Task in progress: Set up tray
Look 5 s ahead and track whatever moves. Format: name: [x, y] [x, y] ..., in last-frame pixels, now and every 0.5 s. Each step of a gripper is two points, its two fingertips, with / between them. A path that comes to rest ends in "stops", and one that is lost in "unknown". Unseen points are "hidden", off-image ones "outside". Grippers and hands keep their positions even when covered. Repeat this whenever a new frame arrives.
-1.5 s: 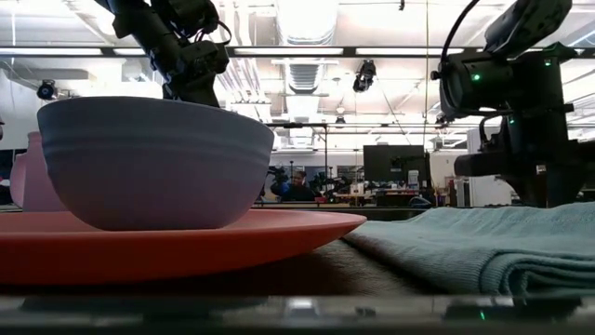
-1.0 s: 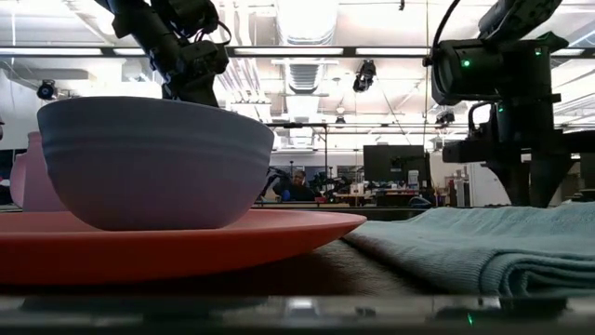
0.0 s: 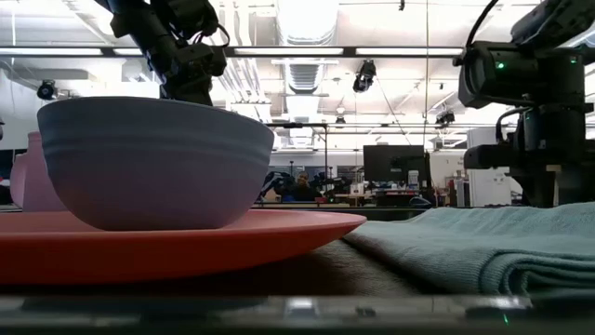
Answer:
orange-handled knife: hidden hidden hidden [532, 205] [497, 167] [474, 133] [468, 144] [509, 220] [511, 229] [513, 239] [513, 241]
robot's left gripper: [213, 128]/[215, 125] [214, 127]/[216, 125] [215, 127]/[217, 124] [215, 127]/[217, 124] [215, 127]/[217, 124] [217, 126]/[219, 123] [214, 126]/[216, 124] [216, 115]/[217, 111] [220, 106]/[221, 102] stops
robot's right gripper: [554, 235]/[570, 236] [561, 238]/[569, 238] [526, 221]/[527, 221] [515, 213]/[516, 213] [477, 166]/[478, 167] [443, 156]/[444, 156] [419, 167]/[420, 167] [448, 216]/[450, 217] [428, 211]/[453, 220] [511, 143]/[577, 152] outside

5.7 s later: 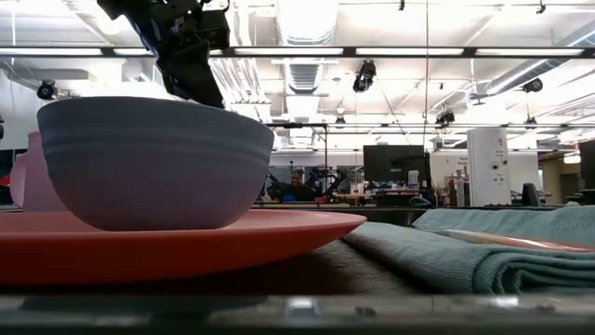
grey-handled fork: hidden hidden hidden [516, 107] [492, 139] [452, 191] [420, 234] stops
robot's left gripper: [220, 107]/[220, 102] [222, 103]/[222, 98] [223, 102]/[223, 98] [219, 96]/[218, 91] [195, 53]/[194, 46] [176, 70]/[175, 63] [179, 71]/[178, 64] [183, 68]/[181, 61] [183, 69]/[181, 62] [186, 71]/[185, 64] [188, 88]/[188, 82]
robot's right gripper: outside outside outside outside [411, 180]/[412, 180] [380, 207]/[412, 210] [493, 164]/[553, 156] [573, 155]/[585, 140] outside/[592, 147] outside/[576, 180] outside/[566, 198]

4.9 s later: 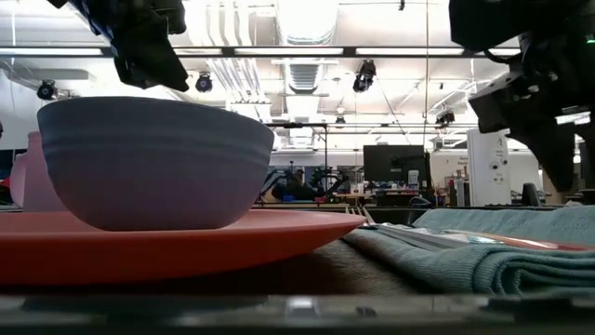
teal-handled spoon: hidden hidden hidden hidden hidden [501, 149] [506, 120] [519, 147] [519, 180] [517, 205] [514, 230]
robot's left gripper: [186, 87]/[187, 81] [198, 96]/[201, 89] [199, 107]/[203, 101] [203, 104]/[206, 98] [216, 92]/[219, 85] [217, 63]/[221, 53] outside outside outside outside outside
robot's right gripper: outside/[572, 193] outside/[590, 221] outside outside [554, 211]/[546, 210] [489, 161]/[480, 160] [498, 146]/[489, 144] [494, 160]/[482, 158] [506, 215]/[492, 213] [504, 248]/[491, 246] [518, 248]/[484, 242]

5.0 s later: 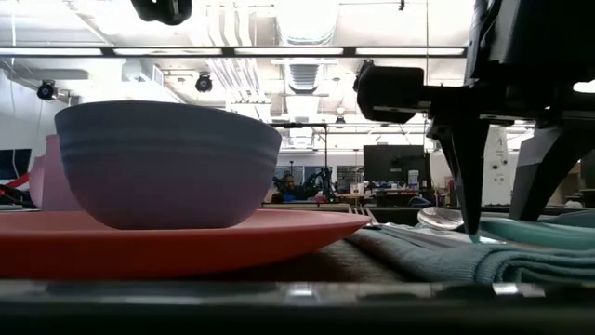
robot's right gripper: [518, 248]/[484, 242] [499, 181]/[459, 174] [491, 216]/[461, 211] [438, 209]/[414, 200] [452, 231]/[430, 223] [443, 229]/[423, 221] [447, 177]/[430, 171] [510, 211]/[484, 206] [514, 235]/[483, 227] [486, 213]/[458, 205] [518, 122]/[502, 124]

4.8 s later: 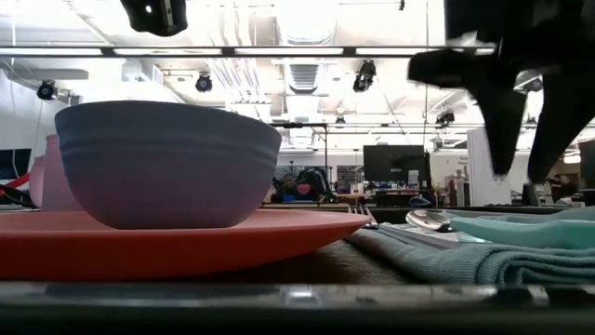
robot's left gripper: outside outside outside outside outside [154, 6]/outside [142, 29]/[137, 20] [147, 42]/[143, 33] [156, 76]/[155, 69] [158, 99]/[157, 93] [157, 94]/[155, 87]
robot's right gripper: [527, 185]/[503, 180] outside/[472, 8] outside outside outside [465, 15]/[462, 24] [468, 28]/[466, 37] [476, 32]/[471, 41] [474, 41]/[470, 48] [477, 35]/[471, 44] [465, 42]/[464, 49]

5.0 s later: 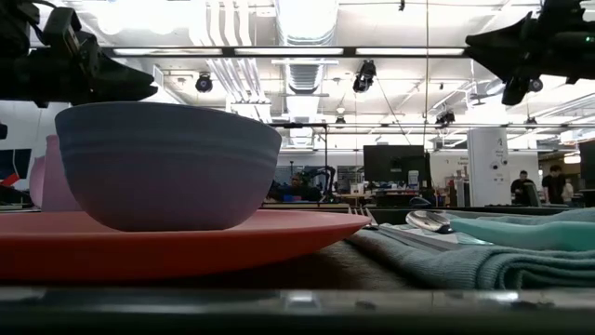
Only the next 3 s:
robot's left gripper: [157, 94]/[155, 87] [157, 93]/[155, 87] [157, 94]/[155, 87] [160, 114]/[159, 108] [160, 137]/[159, 133] [157, 158]/[157, 154] [155, 168]/[155, 165]

